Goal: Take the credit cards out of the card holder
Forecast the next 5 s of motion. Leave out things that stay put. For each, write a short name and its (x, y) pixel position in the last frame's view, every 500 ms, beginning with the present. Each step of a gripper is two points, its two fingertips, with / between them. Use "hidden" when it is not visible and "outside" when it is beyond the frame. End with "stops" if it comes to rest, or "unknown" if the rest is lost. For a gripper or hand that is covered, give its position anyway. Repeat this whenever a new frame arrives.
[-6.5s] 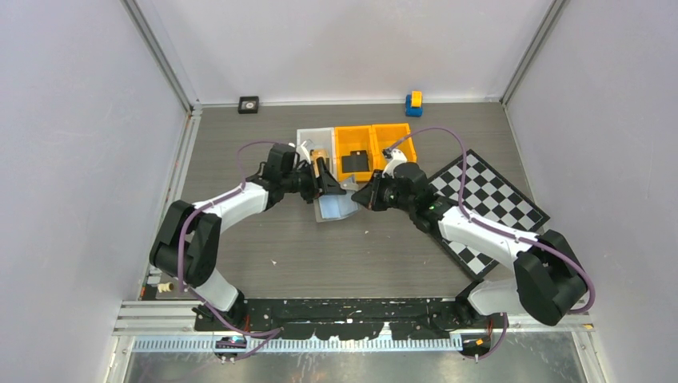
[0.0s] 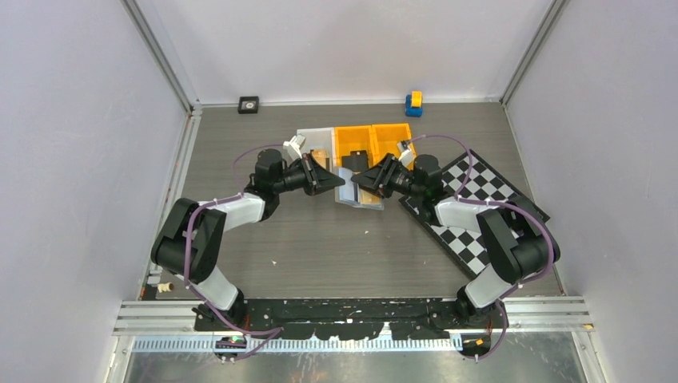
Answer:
grey card holder with blue sleeves: (359, 190) (357, 190) (355, 189) (354, 188) (352, 187) (350, 186) (348, 186) (346, 185) (344, 184) stops
orange credit card: (370, 193) (368, 192) (366, 190) (364, 189) (362, 188) (360, 187) (358, 186) (356, 185) (354, 184) stops
robot's left gripper: (344, 182)/(345, 181) (340, 179)/(340, 179) (338, 176)/(339, 175) (338, 175)/(338, 174) (322, 175)/(323, 175) (304, 179)/(305, 178) (302, 180)/(302, 180) (300, 179)/(300, 178) (299, 180)/(299, 180) (309, 190)/(310, 189) (311, 185)/(312, 185)
robot's right gripper: (352, 179)/(356, 184) (350, 176)/(353, 180) (352, 177)/(353, 178) (354, 176)/(354, 176) (361, 178)/(361, 178) (382, 162)/(383, 162) (399, 147)/(400, 147) (397, 149)/(398, 149) (393, 145)/(409, 148) (378, 173)/(401, 180) (370, 177)/(392, 185)

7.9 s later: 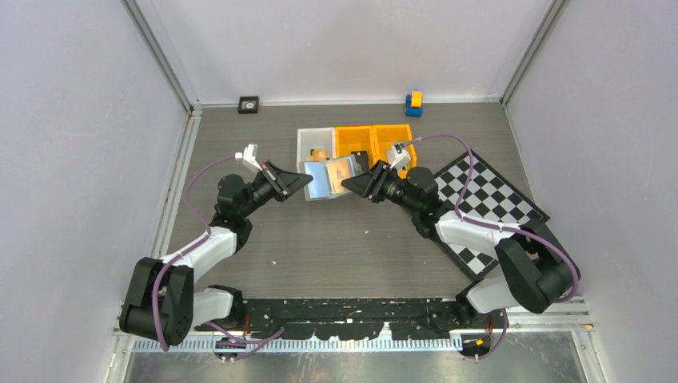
grey card holder with blue sleeves: (329, 178) (331, 178) (340, 176) (352, 180) (361, 184) (369, 186) (376, 188) (366, 188) (358, 187) stops
orange credit card: (339, 176) (342, 176) (350, 174) (361, 178) (370, 182) (379, 184) (387, 187) (376, 186) (368, 185) stops
robot's left gripper: (311, 176)/(311, 176) (310, 178)/(311, 177) (312, 188)/(326, 178) (327, 190)/(346, 190) (342, 187)/(361, 192) (356, 188)/(375, 197) (360, 185)/(379, 197) (349, 185)/(369, 194) (338, 181)/(356, 182) (312, 172)/(333, 168) (302, 179)/(321, 173)
robot's right gripper: (343, 182)/(349, 184) (347, 182)/(348, 182) (357, 181)/(358, 181) (364, 182)/(365, 182) (373, 188)/(374, 189) (381, 191)/(383, 192) (386, 190)/(388, 191) (379, 188)/(380, 189) stops

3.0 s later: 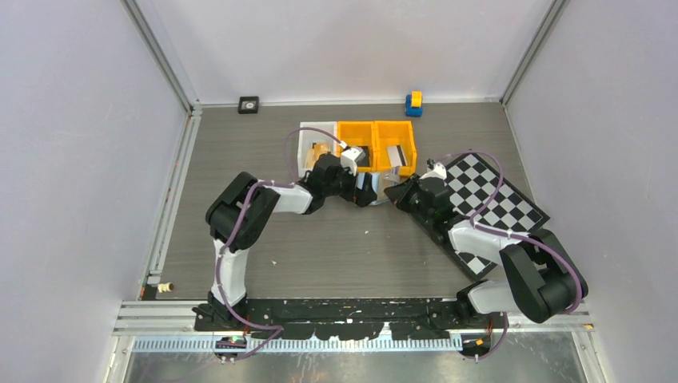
grey card holder with blue sleeves: (376, 188) (366, 188) (358, 187) (359, 187) (359, 187) (355, 187) (350, 177) (347, 171) (346, 168) (345, 174) (346, 175)
orange credit card: (387, 187) (376, 186) (368, 185) (369, 185) (369, 185) (365, 185) (359, 176) (357, 170) (356, 167) (355, 173) (355, 174)
robot's left gripper: (360, 185)/(379, 197) (349, 185)/(369, 194) (338, 180)/(356, 182) (311, 172)/(333, 168) (302, 179)/(321, 173) (339, 184)/(350, 184) (348, 188)/(355, 186) (349, 177)/(351, 176) (348, 173)/(350, 172) (347, 181)/(347, 181) (344, 182)/(346, 181)
robot's right gripper: (386, 190)/(388, 191) (379, 188)/(380, 189) (373, 190)/(374, 191) (376, 188)/(377, 189) (374, 191)/(375, 191) (370, 191)/(372, 192) (364, 185)/(365, 185) (363, 178)/(363, 178) (362, 175)/(362, 175) (359, 180)/(361, 181) (360, 182)/(360, 182)

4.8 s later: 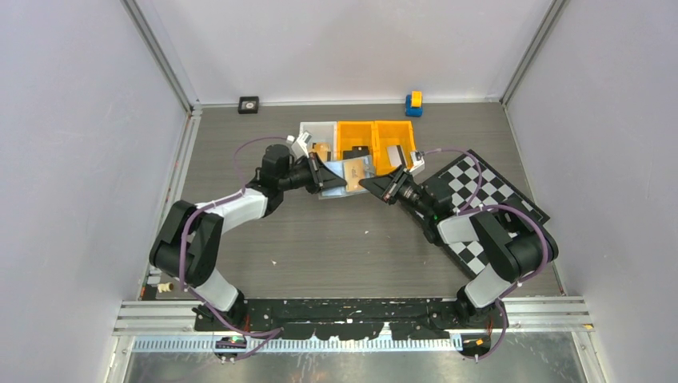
robot's left gripper: (347, 183)/(347, 183) (330, 180)/(345, 175) (328, 187)/(346, 179) (344, 180)/(348, 178) (346, 179)/(347, 178) (347, 179)/(347, 179) (346, 179)/(349, 177) (310, 171)/(318, 168) (308, 175)/(316, 172) (316, 186)/(324, 184) (328, 188)/(333, 186)

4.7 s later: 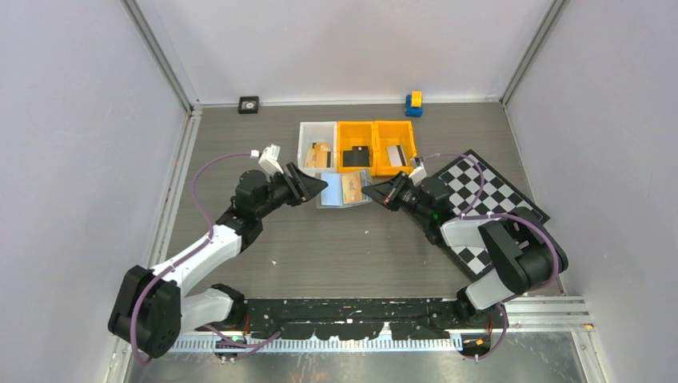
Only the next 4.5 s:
grey card holder with blue sleeves: (343, 188) (344, 187) (344, 185) (345, 185) (345, 188) (345, 182) (345, 183) (346, 182) (354, 181) (361, 185)
robot's left gripper: (318, 185)/(326, 182) (338, 196)/(341, 195) (347, 192)/(347, 192) (340, 191)/(342, 191) (342, 195)/(347, 192) (345, 187)/(348, 183) (347, 188)/(348, 187) (344, 185)/(345, 185) (339, 183)/(339, 183) (333, 184)/(333, 184)
robot's right gripper: (363, 189)/(364, 190) (365, 187)/(365, 187) (365, 186)/(365, 187) (365, 186)/(365, 187) (363, 187)/(363, 187) (363, 183)/(363, 183) (363, 183)/(364, 184) (367, 183)/(367, 184) (375, 181)/(375, 182) (382, 183)/(382, 183)

